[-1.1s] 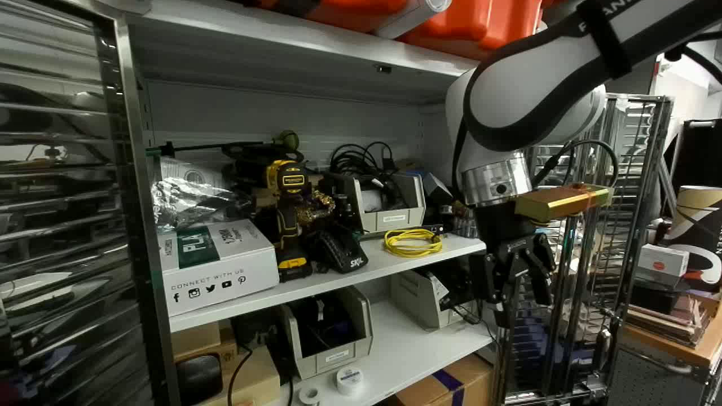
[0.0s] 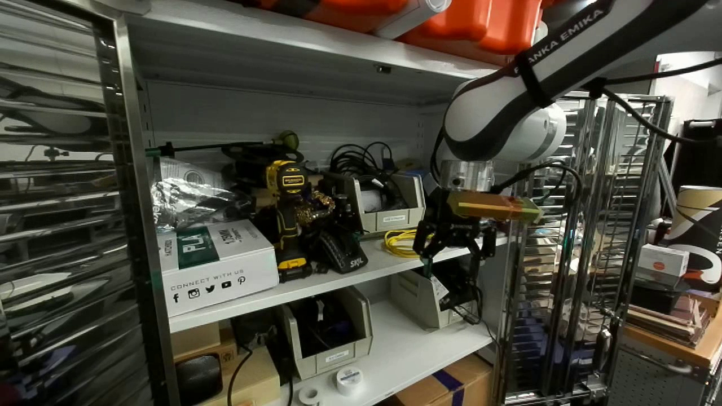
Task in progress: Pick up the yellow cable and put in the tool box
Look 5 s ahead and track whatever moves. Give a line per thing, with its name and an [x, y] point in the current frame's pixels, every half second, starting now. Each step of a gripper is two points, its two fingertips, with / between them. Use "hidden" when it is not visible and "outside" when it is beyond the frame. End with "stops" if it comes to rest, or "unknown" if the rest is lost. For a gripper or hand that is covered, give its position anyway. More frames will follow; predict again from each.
coiled yellow cable: [413, 241] [413, 241] [411, 242] [408, 242] [403, 242] [394, 244] [399, 237] [409, 205] [396, 169] [372, 174] [370, 184]
gripper: [472, 278]/[430, 279] [451, 238]/[413, 229] [449, 246]/[418, 234] [442, 247]/[419, 237] [436, 248]/[428, 245] [424, 252]/[421, 250] [431, 245]/[427, 243] [440, 216]/[437, 214] [426, 184]/[423, 181] [398, 184]/[395, 182] [392, 186]/[382, 179]

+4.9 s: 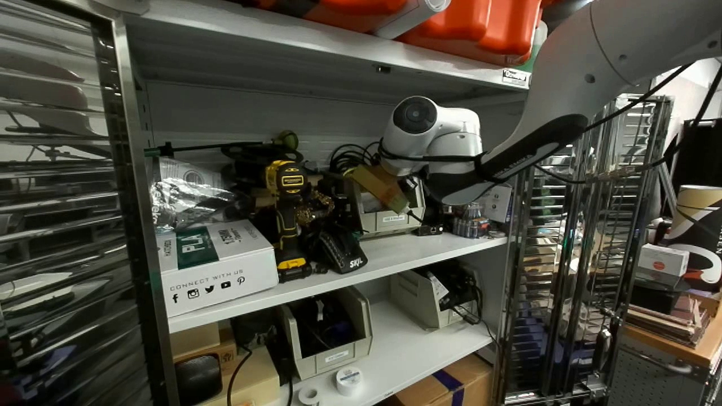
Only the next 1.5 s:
gripper: [392, 187]/[384, 181] [395, 178]/[372, 160] [409, 211]/[379, 191] [410, 247]/[372, 227]

